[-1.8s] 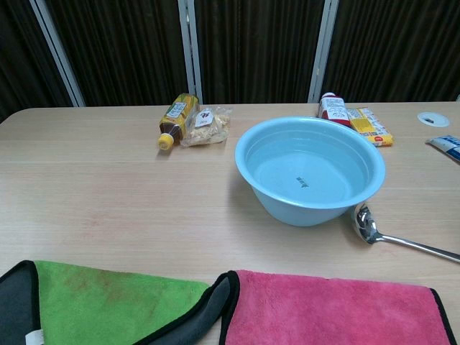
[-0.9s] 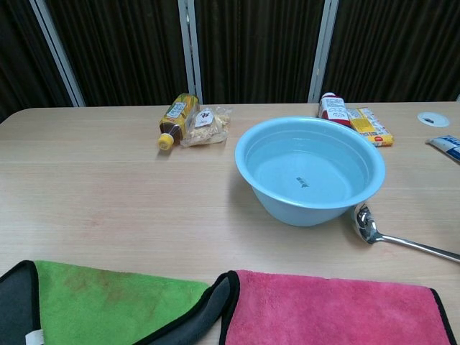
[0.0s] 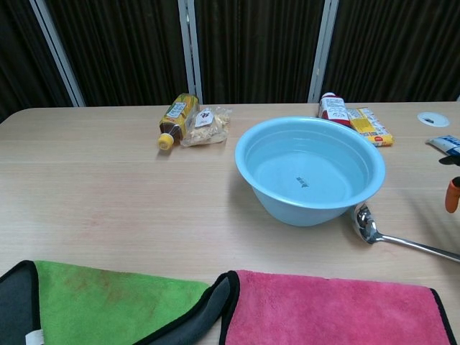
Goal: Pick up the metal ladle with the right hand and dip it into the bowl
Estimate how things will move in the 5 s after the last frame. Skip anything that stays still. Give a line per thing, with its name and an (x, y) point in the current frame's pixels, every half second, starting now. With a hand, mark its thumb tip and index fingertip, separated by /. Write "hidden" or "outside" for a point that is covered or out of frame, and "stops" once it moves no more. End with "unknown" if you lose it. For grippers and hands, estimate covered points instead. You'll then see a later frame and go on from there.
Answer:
metal ladle: (407, 240) (407, 240) (407, 240) (407, 240) (407, 240) (407, 242) (406, 243) (408, 239) (426, 223) (447, 186) (456, 131)
right robot hand: (459, 243)/(451, 211) (459, 255)/(451, 221) (450, 266)/(442, 233) (442, 268)/(435, 240) (438, 264)/(434, 246) (438, 262)/(435, 250) (440, 258)/(437, 248) (449, 249)/(445, 238) (457, 231)/(455, 220) (459, 219)/(459, 209) outside

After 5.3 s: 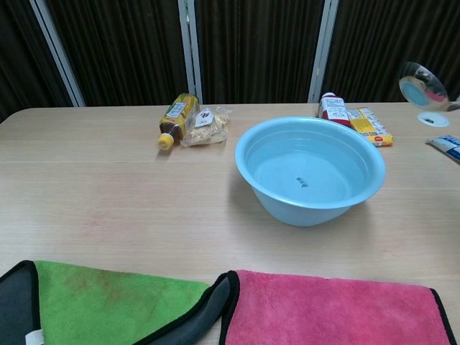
metal ladle: (454, 99) (418, 160) (381, 166) (349, 155) (346, 135) (350, 129) (353, 140) (347, 163) (342, 172) (341, 172) (337, 159)
right robot hand: outside (454, 153)/(454, 141) (420, 158)/(417, 147) (370, 148)/(368, 138) (365, 129)/(363, 119) (367, 124)/(365, 115) (370, 134)/(368, 125) (365, 157)/(362, 148) (361, 169)/(357, 161) (358, 169)/(355, 160) (357, 152)/(354, 143)

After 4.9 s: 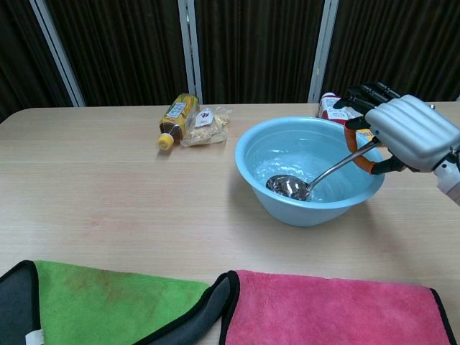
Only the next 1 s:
metal ladle: (338, 165) (336, 134) (346, 120)
right robot hand: (356, 159)/(353, 149) (358, 127)/(356, 117) (371, 111)/(369, 102)

